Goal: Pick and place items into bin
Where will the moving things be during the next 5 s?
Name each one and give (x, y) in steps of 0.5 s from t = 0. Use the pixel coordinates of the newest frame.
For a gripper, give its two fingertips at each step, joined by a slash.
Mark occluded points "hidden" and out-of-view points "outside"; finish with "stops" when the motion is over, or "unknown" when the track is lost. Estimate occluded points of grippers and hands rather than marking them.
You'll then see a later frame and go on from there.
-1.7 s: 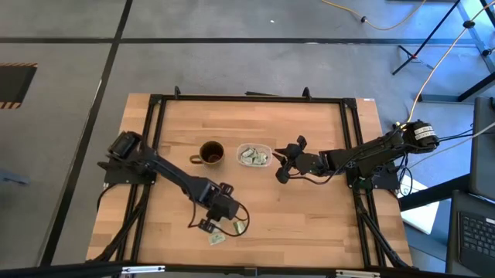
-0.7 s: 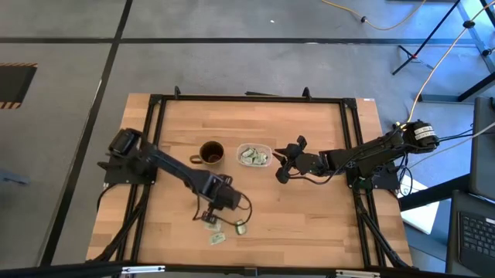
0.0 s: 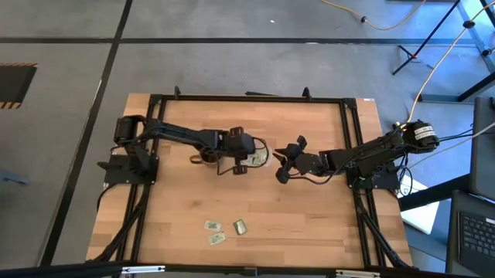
small green-white packet: (240, 227) (240, 227) (240, 227) (240, 227) (240, 227) (240, 227) (240, 227) (240, 227) (242, 204) (246, 175) (247, 158)
robot's left gripper: (249, 152)/(249, 153) (246, 155)/(246, 156) (249, 150)/(249, 154) (238, 159)/(238, 163) (220, 171)/(220, 175) (219, 172)/(219, 176) (219, 172)/(219, 176) (219, 172)/(219, 175) (219, 172)/(219, 176) (218, 178)/(218, 181) (217, 180)/(217, 183)
robot's right gripper: (272, 154)/(275, 151) (273, 154)/(275, 151) (270, 152)/(272, 149) (260, 172)/(261, 168) (245, 219)/(244, 214) (245, 234)/(243, 229) (246, 233)/(244, 229) (247, 229)/(247, 228) (244, 217)/(244, 217) (251, 169)/(251, 169) (254, 162)/(254, 162)

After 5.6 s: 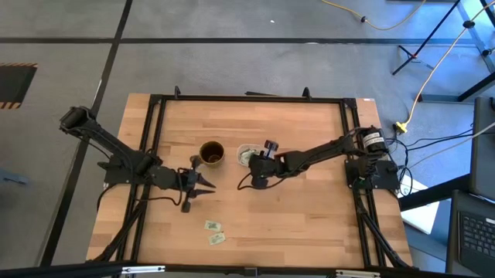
small green-white packet: (213, 225) (213, 225) (213, 226) (214, 226) (213, 226) (234, 188) (251, 157) stops
robot's left gripper: (216, 188)/(216, 191) (213, 209)/(211, 212) (210, 224)/(208, 227) (210, 224)/(209, 227) (209, 226)/(209, 226) (236, 181)/(236, 181) (248, 155)/(248, 155) (249, 159)/(249, 159) (248, 153)/(248, 156) (227, 211)/(226, 213) (220, 235)/(218, 239)
robot's right gripper: (254, 163)/(255, 158) (248, 174)/(250, 167) (260, 191)/(262, 183) (264, 189)/(266, 182) stops

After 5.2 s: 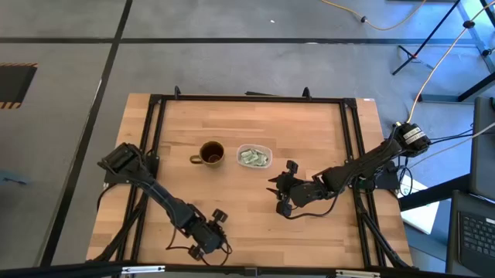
small green-white packet: hidden hidden hidden hidden (241, 200) (256, 156) stops
robot's left gripper: (221, 238)/(218, 243) (221, 239)/(220, 240) (221, 237)/(219, 240) (220, 238)/(220, 238) (241, 187)/(241, 188) (254, 151)/(254, 151) (255, 154)/(255, 155) (250, 143)/(251, 148) (224, 135)/(224, 139) (203, 138)/(203, 142) (197, 143)/(197, 146)
robot's right gripper: (267, 189)/(269, 181) (267, 189)/(269, 181) (267, 189)/(269, 181) (267, 189)/(269, 181) (267, 189)/(269, 181) (268, 189)/(270, 181) (268, 188)/(270, 181) (269, 185)/(271, 177) (270, 175)/(269, 167) (298, 164)/(296, 157) (307, 164)/(305, 157)

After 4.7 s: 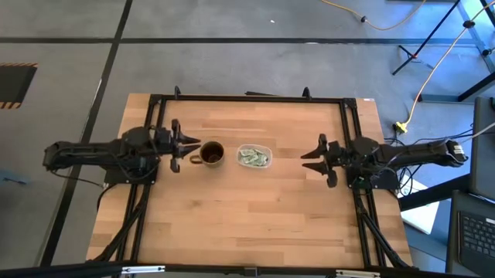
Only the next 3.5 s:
robot's right gripper: (302, 164)/(301, 157) (309, 165)/(308, 157) (315, 164)/(313, 157) (314, 163)/(313, 156) (312, 166)/(311, 159) (311, 160)/(311, 153) stops

